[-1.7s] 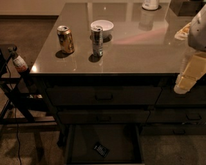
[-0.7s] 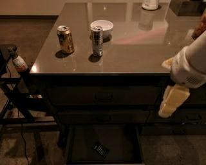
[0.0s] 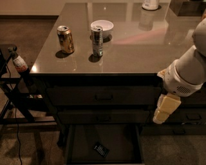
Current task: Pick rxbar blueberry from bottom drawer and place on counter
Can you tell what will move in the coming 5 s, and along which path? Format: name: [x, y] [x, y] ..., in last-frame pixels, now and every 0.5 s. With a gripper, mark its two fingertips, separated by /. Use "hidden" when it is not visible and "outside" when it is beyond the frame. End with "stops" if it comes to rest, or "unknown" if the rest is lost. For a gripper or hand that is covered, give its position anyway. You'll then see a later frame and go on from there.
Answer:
robot gripper: [157, 121]/[159, 74] [144, 137]/[149, 92] [137, 144]/[143, 102] [132, 148]/[139, 110] [127, 153]/[136, 118] [124, 155]/[134, 123] [122, 157]/[133, 127] [118, 159]/[130, 132] [116, 161]/[128, 136] [112, 162]/[124, 139] [108, 163]/[121, 140]

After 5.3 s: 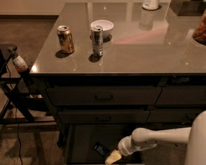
robot gripper: [107, 163]/[119, 141] [104, 162]/[117, 141] [102, 161]/[115, 141] [98, 161]/[112, 141] [96, 161]/[111, 141] [94, 160]/[109, 140] [91, 160]/[107, 141] [90, 160]/[106, 141] [90, 160]/[106, 142] [91, 159]/[106, 142] [92, 158]/[106, 142]

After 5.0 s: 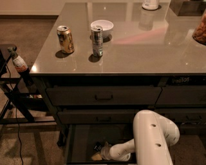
dark blue rxbar blueberry bar: [101, 150] [101, 150] [102, 150] [102, 150] [102, 150] [105, 148] [108, 146] [109, 146] [112, 144] [115, 142] [117, 140]
robot gripper: [92, 158]/[106, 142] [96, 153]/[104, 143] [97, 150]/[102, 145] [97, 150]/[102, 145] [98, 150]/[103, 145] [101, 148]/[106, 143] [104, 146]/[108, 141] [105, 145]/[110, 140] [108, 144]/[113, 138] [111, 141]/[116, 136] [113, 139]/[118, 134]

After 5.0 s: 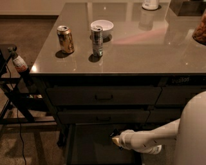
dark blue rxbar blueberry bar: [117, 140] [119, 135] [123, 127] [127, 125] [131, 123] [134, 121] [135, 119] [142, 112] [151, 105] [159, 99] [159, 98]
robot gripper: [113, 139]/[118, 134] [115, 134]/[120, 130] [117, 126]/[123, 122] [123, 122]/[127, 119] [128, 119]/[131, 115] [132, 115]/[135, 112] [133, 113]/[136, 110] [140, 106]/[143, 103] [150, 100]/[152, 96] [157, 94]/[160, 90] [158, 92]/[161, 88]

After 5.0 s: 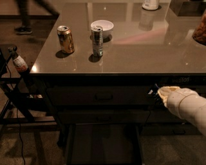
dark blue rxbar blueberry bar: [159, 98] [163, 83] [167, 69] [163, 65] [155, 60] [145, 56] [134, 52] [132, 53] [130, 54] [128, 54] [127, 54]
robot gripper: [158, 92]/[161, 88] [163, 78]/[165, 75] [168, 65]/[170, 61] [164, 60]/[167, 56] [155, 55]/[158, 51] [144, 51]/[146, 47] [132, 47]/[135, 43] [129, 47]/[132, 44] [127, 48]/[130, 44] [125, 48]/[128, 44] [125, 48]/[128, 44]

